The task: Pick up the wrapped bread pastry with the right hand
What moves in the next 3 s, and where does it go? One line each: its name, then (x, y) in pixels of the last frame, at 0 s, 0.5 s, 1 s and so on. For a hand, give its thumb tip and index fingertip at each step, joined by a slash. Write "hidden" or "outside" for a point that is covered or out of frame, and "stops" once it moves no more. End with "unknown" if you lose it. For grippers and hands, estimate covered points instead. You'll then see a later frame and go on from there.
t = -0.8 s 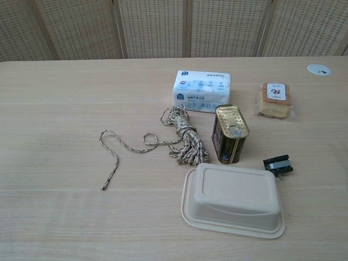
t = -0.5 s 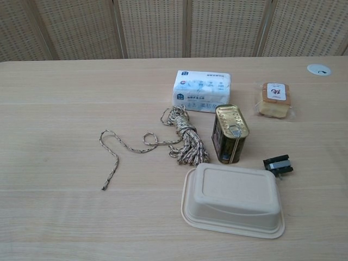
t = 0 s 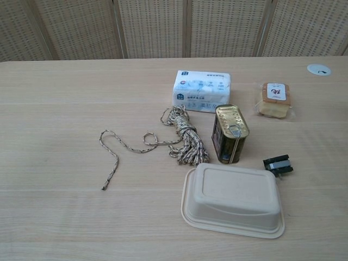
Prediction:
wrapped bread pastry: (275, 101) (275, 101) (273, 100) (273, 101) (278, 94) (288, 51) (306, 2)
five-fingered robot hand: outside (278, 97)/(270, 55) (271, 104)/(264, 67) (264, 110)/(259, 81) (264, 98)/(265, 82) (268, 66)/(271, 48) outside

